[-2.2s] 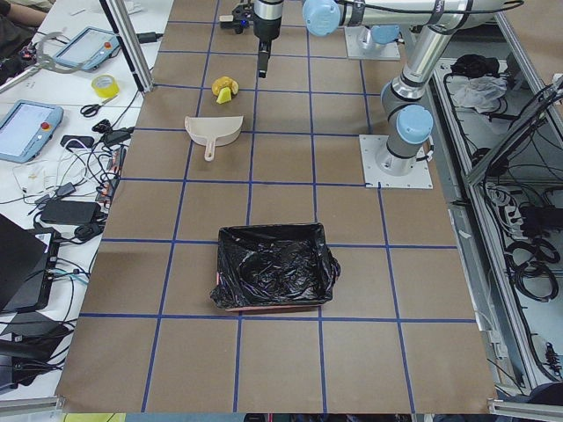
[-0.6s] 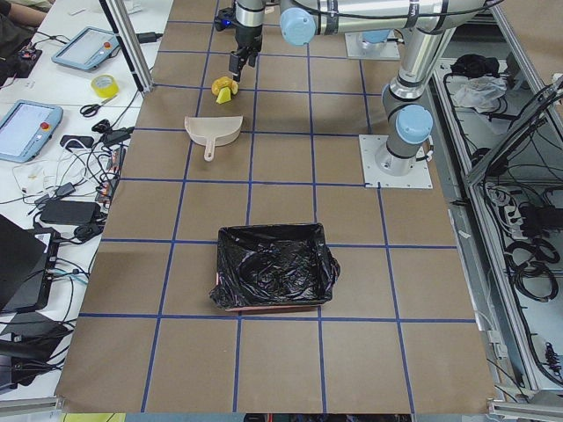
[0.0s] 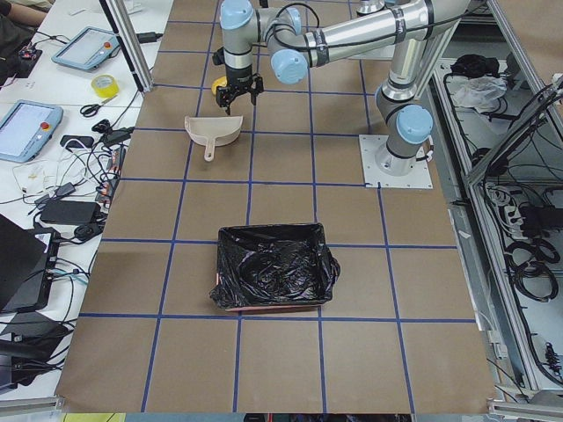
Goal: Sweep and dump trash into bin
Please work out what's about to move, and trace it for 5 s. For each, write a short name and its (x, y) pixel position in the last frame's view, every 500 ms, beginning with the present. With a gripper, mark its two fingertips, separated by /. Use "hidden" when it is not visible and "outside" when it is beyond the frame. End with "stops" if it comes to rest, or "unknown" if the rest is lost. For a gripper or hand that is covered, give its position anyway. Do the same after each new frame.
hand brush with black bristles: (244, 19) (244, 19) (244, 19) (243, 19) (242, 19) (241, 19) (242, 28) (245, 41) (249, 56) (252, 70) (246, 75)
robot's left gripper: (229, 115)/(252, 106) (209, 132)/(235, 130) (190, 142)/(215, 143) (190, 147)/(214, 149) (195, 149)/(217, 150) (197, 151)/(218, 151) (203, 154)/(217, 153) (206, 154)/(214, 153) (204, 154)/(213, 154) stops
robot's right gripper: (265, 18)/(261, 9) (268, 23)/(265, 15) (266, 22)/(264, 16) (266, 21)/(264, 16) (264, 18)/(263, 16) (262, 19)/(262, 16) (265, 32)/(265, 29) (268, 48)/(270, 44) (274, 65)/(276, 61) (275, 78)/(278, 74) (271, 86)/(274, 83)

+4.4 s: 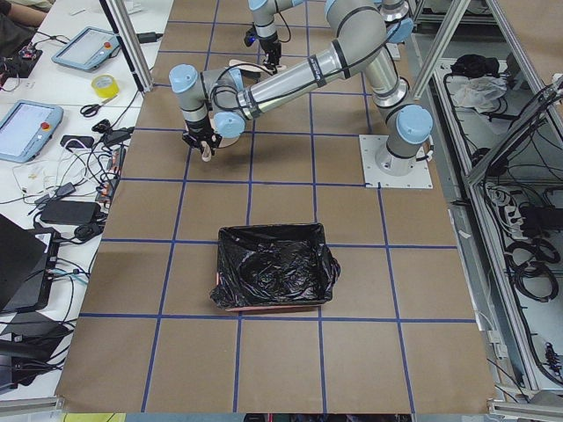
beige dustpan: (213, 132) (212, 131) (210, 129) (210, 129) (210, 129) (210, 129) (210, 127) (210, 127) (211, 129) (214, 134) (224, 160)
hand brush with black bristles: (252, 69) (247, 74) (242, 80) (241, 92) (240, 103) (240, 106) (241, 102) (241, 90) (242, 60) (242, 34) (243, 29)
yellow and green sponge: hidden hidden hidden hidden hidden hidden hidden hidden hidden (213, 125) (225, 152)
robot's left gripper: (204, 154)/(213, 154) (203, 151)/(211, 151) (202, 150)/(211, 150) (202, 150)/(210, 150) (202, 150)/(210, 149) (202, 150)/(210, 149) (202, 149)/(210, 148) (201, 146)/(209, 146) (200, 146)/(209, 146) (201, 156)/(210, 155) (203, 177)/(213, 176)
robot's right gripper: (275, 76)/(278, 72) (272, 85)/(275, 82) (265, 93)/(267, 90) (264, 100)/(267, 97) (263, 109)/(265, 105) (263, 115)/(265, 112) (265, 116)/(267, 113) (271, 97)/(273, 94) (267, 64)/(269, 60) (266, 34)/(267, 30) (268, 19)/(268, 16)

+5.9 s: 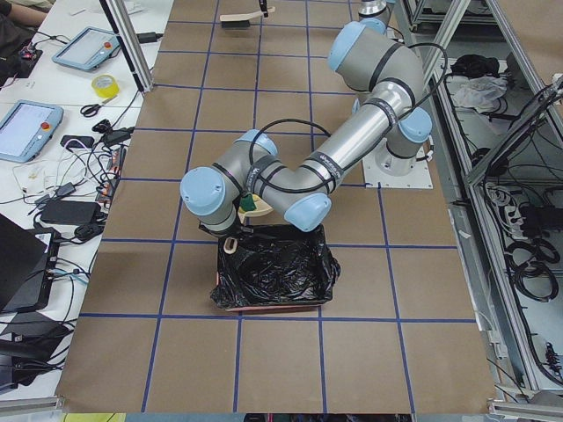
beige dustpan: (244, 209) (263, 234) (282, 259) (288, 271) (281, 271) (277, 271) (278, 273) (279, 275) (275, 279) (275, 279) (282, 274)
yellow and green sponge: (247, 203) (260, 230) (273, 257) (275, 270) (267, 268) (264, 265) (271, 262) (277, 260) (274, 263) (272, 266) hidden
orange-yellow bread roll: hidden hidden (283, 246) (279, 247) (269, 247) (268, 247) (286, 245) (302, 244) stops
golden croissant: (252, 194) (270, 219) (288, 244) (294, 257) (287, 258) (285, 259) (295, 260) (304, 261) (306, 272) (306, 278) (306, 278)
robot's left gripper: (227, 236)/(239, 238) (241, 265)/(252, 269) (246, 291)/(257, 298) (232, 296)/(241, 305) (217, 286)/(225, 295) (223, 278)/(231, 287) (228, 275)/(236, 284) (228, 273)/(236, 282) (225, 271)/(233, 280) (235, 260)/(244, 268) (249, 246)/(258, 254)
robot's right gripper: (265, 19)/(265, 16) (265, 19)/(265, 16) (265, 19)/(265, 16) (265, 20)/(266, 17) (265, 21)/(266, 14) (263, 16)/(263, 8) outside outside outside outside outside

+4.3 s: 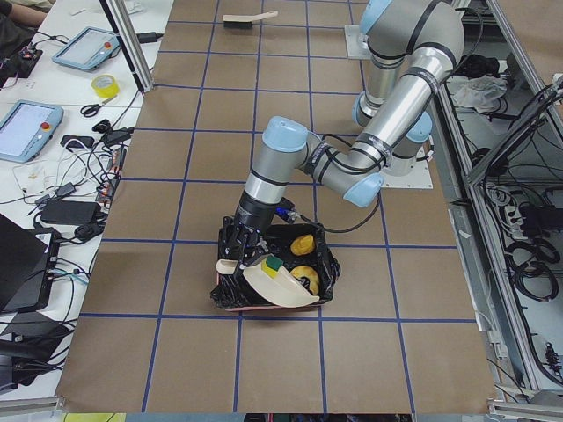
beige dustpan: (273, 281) (279, 276) (285, 271) (290, 266) (294, 263) (297, 259) (295, 247) (288, 226) (267, 193) (239, 160) (219, 139)
yellow and green sponge: (272, 266) hidden hidden hidden hidden hidden (289, 261) stops
robot's left gripper: (228, 267)/(236, 275) (245, 251)/(253, 259) (252, 244)/(262, 251) (258, 241)/(268, 247) (266, 234)/(277, 239) (271, 227)/(283, 232) (267, 234)/(278, 239) (255, 228)/(266, 235) (229, 199)/(240, 206) (205, 170)/(215, 175) (193, 152)/(203, 155)

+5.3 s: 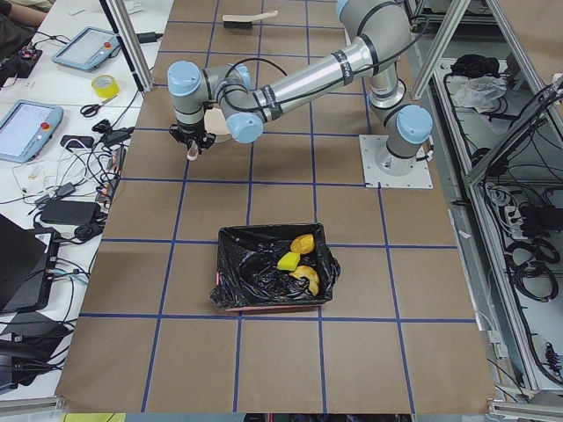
robot's left gripper: (191, 150)/(200, 152) (194, 151)/(203, 152) (199, 152)/(208, 152) (203, 153)/(212, 153) (205, 152)/(213, 152) (206, 150)/(217, 150) (198, 122)/(220, 120) (211, 88)/(232, 83) (235, 67)/(254, 56) (264, 60)/(273, 44) (272, 64)/(277, 47)

